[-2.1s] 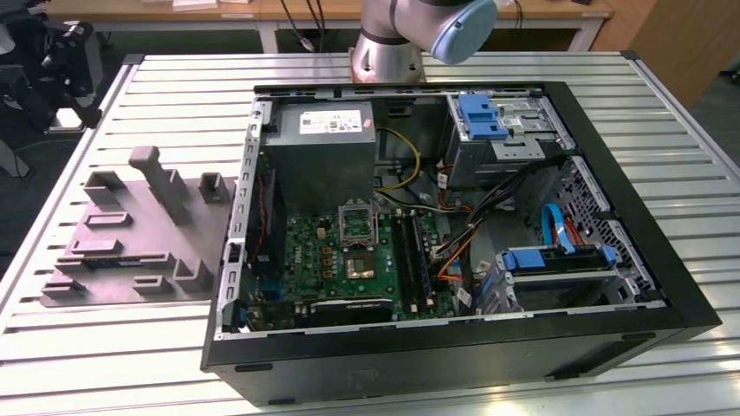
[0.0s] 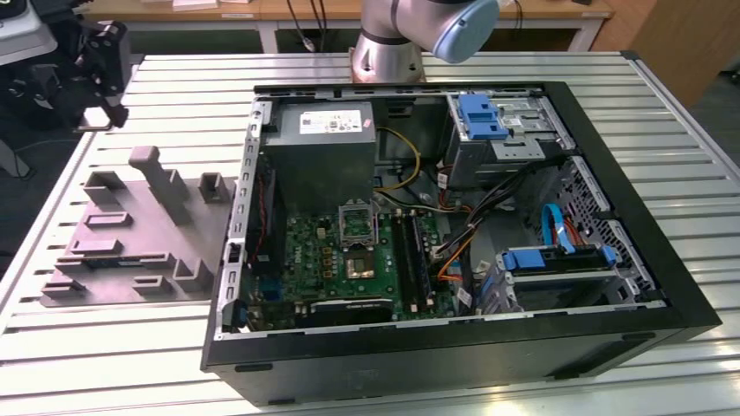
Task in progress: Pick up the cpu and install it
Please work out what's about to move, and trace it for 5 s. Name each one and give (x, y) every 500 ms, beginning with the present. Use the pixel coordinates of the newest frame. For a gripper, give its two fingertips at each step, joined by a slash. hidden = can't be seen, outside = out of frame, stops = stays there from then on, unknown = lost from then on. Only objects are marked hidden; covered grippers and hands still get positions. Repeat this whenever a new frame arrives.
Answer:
silver square CPU chip: (95, 119) (97, 119) (99, 118) (101, 118) (104, 118) (105, 118) (107, 118) (109, 118) (111, 118) stops
gripper: (122, 132)/(86, 135) (124, 132)/(87, 135) (126, 132)/(89, 135) (128, 132)/(91, 134) (130, 132)/(93, 134) (132, 132)/(95, 134) (134, 132)/(97, 134) (136, 132)/(99, 134) stops

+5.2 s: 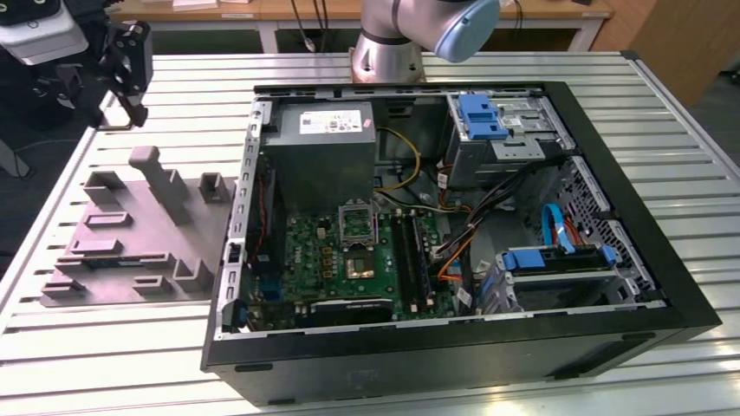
silver square CPU chip: (116, 118) (117, 118) (119, 118) (122, 118) (125, 118) (126, 118) (128, 118) (131, 118) stops
gripper: (142, 131)/(105, 134) (144, 131)/(107, 134) (146, 131)/(109, 133) (148, 131)/(111, 133) (150, 131)/(114, 133) (154, 131)/(117, 133) (156, 131)/(119, 133) (157, 130)/(121, 133) stops

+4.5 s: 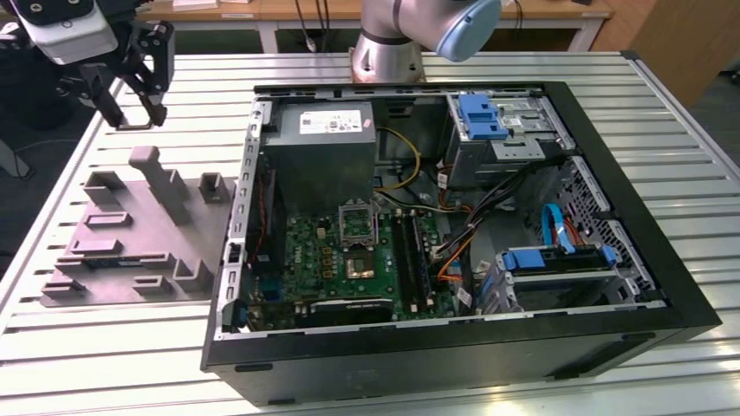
silver square CPU chip: (134, 118) (137, 118) (139, 118) (141, 118) (143, 118) (145, 118) (147, 117) (148, 117) (151, 117) (153, 117) (157, 117)
gripper: (161, 130)/(125, 132) (163, 130)/(126, 132) (165, 130)/(128, 132) (167, 130)/(130, 132) (168, 130)/(132, 132) (171, 130)/(134, 132) (172, 130)/(136, 132) (174, 129)/(138, 132) stops

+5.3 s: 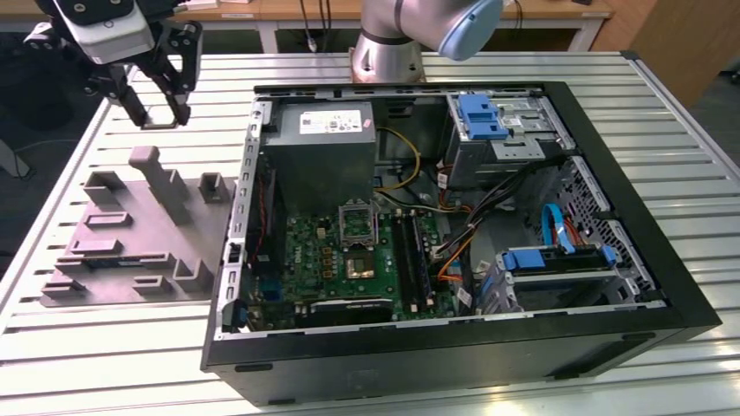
silver square CPU chip: (160, 117) (163, 117) (171, 117) (173, 117) (175, 117) (176, 117) (178, 117) (180, 117) stops
gripper: (181, 129)/(145, 131) (186, 129)/(150, 131) (195, 128)/(159, 131) (197, 128)/(161, 130) (199, 128)/(162, 130) (200, 128)/(164, 130) (202, 128)/(166, 130) (204, 128)/(168, 130) stops

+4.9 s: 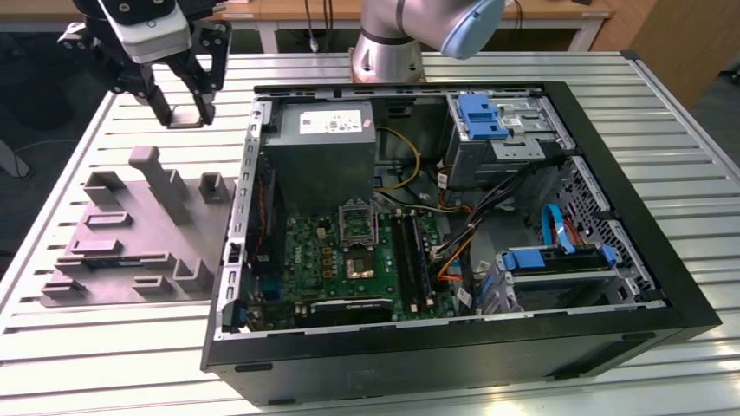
silver square CPU chip: (185, 117) (187, 117) (189, 117) (190, 117) (193, 117) (195, 117) (196, 116) (198, 116) (200, 116) stops
gripper: (209, 127)/(173, 130) (211, 127)/(175, 130) (213, 127)/(177, 129) (215, 127)/(179, 129) (217, 127)/(181, 129) (218, 127)/(183, 129) (220, 127)/(184, 129) (222, 127)/(186, 129) stops

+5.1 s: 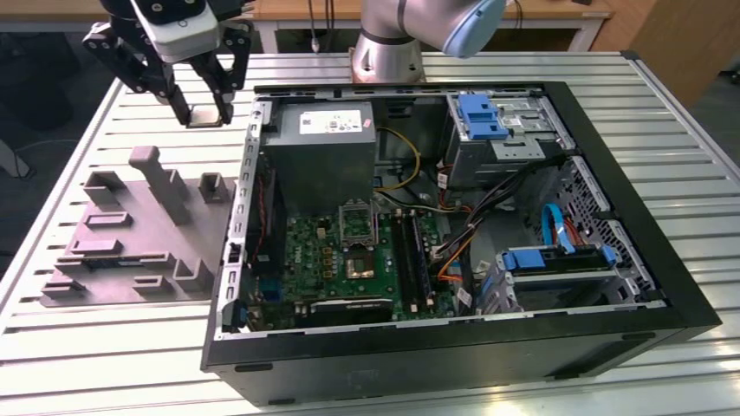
silver square CPU chip: (205, 116) (205, 116) (205, 116) (206, 116) (207, 116) (210, 116) (211, 118) (212, 120) (222, 120) stops
gripper: (228, 126)/(192, 129) (228, 126)/(193, 129) (229, 126)/(193, 129) (229, 126)/(193, 129) (230, 126)/(194, 129) (235, 126)/(199, 128) (235, 127)/(199, 129) (235, 131)/(199, 133) (244, 131)/(208, 133) (250, 130)/(214, 132) (253, 130)/(216, 132)

